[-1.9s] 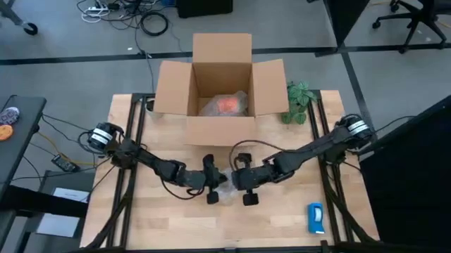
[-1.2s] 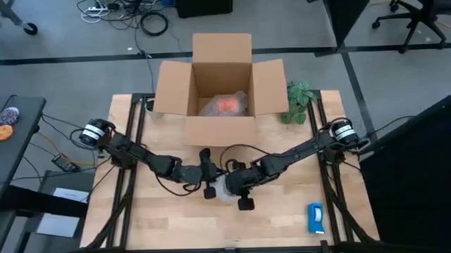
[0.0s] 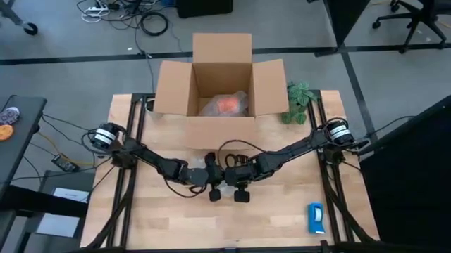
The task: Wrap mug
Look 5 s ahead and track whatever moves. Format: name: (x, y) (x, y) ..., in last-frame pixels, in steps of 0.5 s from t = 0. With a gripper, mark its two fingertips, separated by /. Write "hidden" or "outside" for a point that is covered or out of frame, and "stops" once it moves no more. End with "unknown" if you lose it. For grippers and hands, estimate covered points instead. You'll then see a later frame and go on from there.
bubble-wrapped yellow mug: (222, 183) (221, 183) (221, 183) (220, 183) (217, 183) (215, 183) stops
left gripper: (226, 176)/(226, 178) (222, 178)/(222, 180) (218, 180)/(218, 182) (214, 183)/(214, 185) (213, 178)/(213, 185) (212, 174)/(212, 185) stops
right gripper: (222, 175)/(222, 177) (223, 176)/(223, 178) (224, 176)/(224, 178) (225, 177)/(225, 179) (223, 180)/(223, 182) (221, 183)/(221, 185) (221, 182)/(221, 185) (224, 182)/(224, 184) (232, 181)/(232, 183) (230, 180)/(230, 182) (220, 181)/(220, 183)

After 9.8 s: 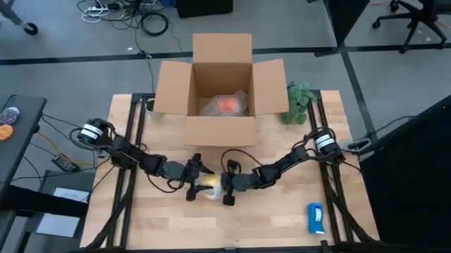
right gripper: (220, 181)/(220, 183) (227, 178)/(227, 180) (234, 174)/(234, 176) (237, 171)/(237, 173) (222, 174)/(222, 176) (222, 175)/(222, 177) (229, 174)/(229, 176) (224, 172)/(224, 174) (219, 175)/(219, 178) (221, 181)/(221, 183) (222, 177)/(223, 183)

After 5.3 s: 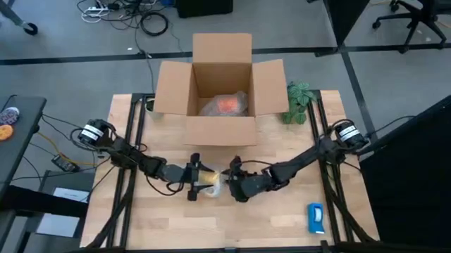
bubble-wrapped yellow mug: (210, 181) (209, 181) (209, 181) (209, 181) (207, 181) (203, 180) (204, 136) (204, 92) (214, 84) (226, 100) (229, 108)
cardboard box: (222, 94) (222, 94) (222, 94) (222, 94) (222, 94) (222, 94) (222, 94) (222, 94) (222, 94) (228, 95) (234, 96)
bubble-wrapped orange item: (226, 105) (226, 105) (226, 105) (226, 105) (226, 105) (226, 105) (226, 105) (226, 105) (226, 105) (232, 107) (239, 109)
left gripper: (214, 171)/(214, 186) (214, 171)/(214, 185) (214, 172)/(214, 185) (214, 172)/(214, 186) (214, 174)/(212, 187) (187, 167)/(184, 179) (187, 166)/(186, 178) (188, 165)/(188, 176) (194, 171)/(195, 178) (201, 182)/(201, 188) (202, 184)/(202, 189)
right gripper: (221, 172)/(225, 181) (215, 174)/(220, 180) (215, 175)/(219, 179) (204, 180)/(209, 184) (206, 175)/(211, 182) (205, 169)/(211, 180) (207, 133)/(212, 142) (210, 96)/(214, 103) (218, 85)/(222, 93) (226, 98)/(230, 103) (226, 103)/(233, 108)

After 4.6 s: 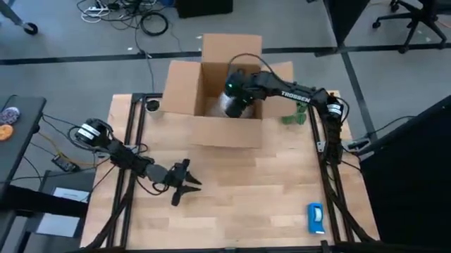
bubble-wrapped yellow mug: (228, 104) (229, 110) (230, 115) (230, 120) (230, 122) (224, 123) (197, 126) (186, 127) (185, 127) (186, 127) (190, 126)
cardboard box: (229, 95) (235, 97) (242, 99) (247, 100) (247, 100) (240, 101) (209, 101) (196, 102) (195, 103) (196, 102) (200, 101)
bubble-wrapped orange item: (234, 108) (240, 110) (246, 112) (251, 113) (250, 114) (245, 114) (218, 114) (206, 114) stops
left gripper: (202, 184)/(202, 190) (202, 183)/(202, 189) (202, 183)/(202, 189) (202, 182)/(202, 188) (202, 181)/(202, 187) (202, 178)/(202, 184) (202, 168)/(202, 174) (197, 159)/(199, 164) (179, 147)/(182, 150) (171, 138)/(174, 140) (171, 134)/(173, 136)
right gripper: (227, 101)/(232, 106) (226, 103)/(233, 108) (226, 105)/(235, 110) (235, 102)/(245, 107) (276, 86)/(284, 89) (291, 87)/(296, 92) (263, 95)/(266, 100) (265, 101)/(267, 104) (277, 109)/(278, 112) (280, 113)/(281, 116) (282, 114)/(282, 117)

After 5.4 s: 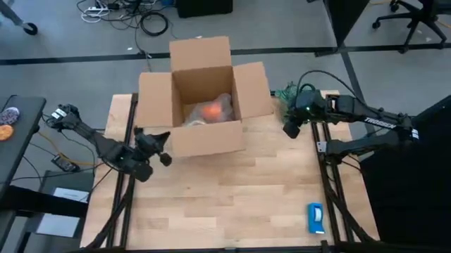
left gripper: (169, 131)/(171, 134) (182, 152)/(182, 155) (183, 154)/(183, 156) (183, 152)/(183, 154) (184, 151)/(184, 153) (184, 149)/(184, 151) (184, 147)/(184, 149) (185, 144)/(185, 146) stops
right gripper: (284, 116)/(285, 119) (268, 124)/(266, 129) (269, 136)/(269, 141) stops

